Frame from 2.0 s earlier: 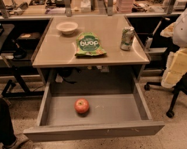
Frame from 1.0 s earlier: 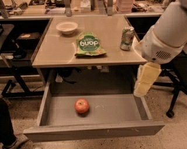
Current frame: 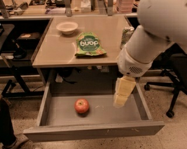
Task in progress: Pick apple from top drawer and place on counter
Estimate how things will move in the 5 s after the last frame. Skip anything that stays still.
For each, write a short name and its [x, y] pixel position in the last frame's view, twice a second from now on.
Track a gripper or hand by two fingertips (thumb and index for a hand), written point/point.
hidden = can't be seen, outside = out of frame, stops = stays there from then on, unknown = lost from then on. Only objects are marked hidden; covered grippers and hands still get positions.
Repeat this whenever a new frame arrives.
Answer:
robot gripper: [118, 106]/[117, 60] [100, 111]/[100, 69] [93, 113]/[94, 73] [86, 113]/[88, 76] [79, 112]/[82, 78] [76, 114]/[80, 83] [74, 114]/[77, 85] [77, 117]/[80, 88] [78, 119]/[82, 91] [78, 121]/[82, 93] [77, 120]/[81, 97]
human hand: outside [2, 94]/[0, 98] outside outside [6, 93]/[1, 98] [11, 93]/[2, 98] [15, 95]/[5, 100] [17, 96]/[7, 101] [18, 96]/[7, 101] [17, 96]/[7, 101] [14, 97]/[5, 101]

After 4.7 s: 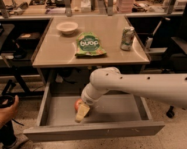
red apple: [82, 106] [81, 107] [81, 108] [81, 108] [81, 108] [81, 109] [78, 107] [73, 101] [71, 96] [66, 83] [64, 75]
robot gripper: [78, 122]/[82, 94] [77, 120]/[81, 98] [76, 118]/[80, 101] [76, 116]/[79, 104] [76, 116]/[79, 104] [76, 117]/[79, 105] [73, 114]/[76, 102] [68, 108]/[72, 95] [65, 104]/[70, 91] [60, 91]/[64, 77] [57, 84]/[62, 69]
human hand: [17, 96]/[6, 101] [12, 97]/[4, 101] [8, 98]/[2, 101] [3, 99]/[0, 102] [1, 101]/[0, 105] outside outside outside outside outside outside

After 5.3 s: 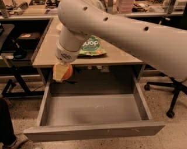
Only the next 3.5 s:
red apple: [63, 71] [62, 56] [63, 45] [59, 42] [54, 42] [48, 44] [46, 47] [45, 47]
robot gripper: [57, 81]/[61, 65] [56, 64]/[61, 50] [57, 52]/[61, 39] [54, 48]/[59, 36] [50, 48]/[54, 37] [44, 49]/[48, 38] [41, 52]/[45, 41] [40, 52]/[45, 41]

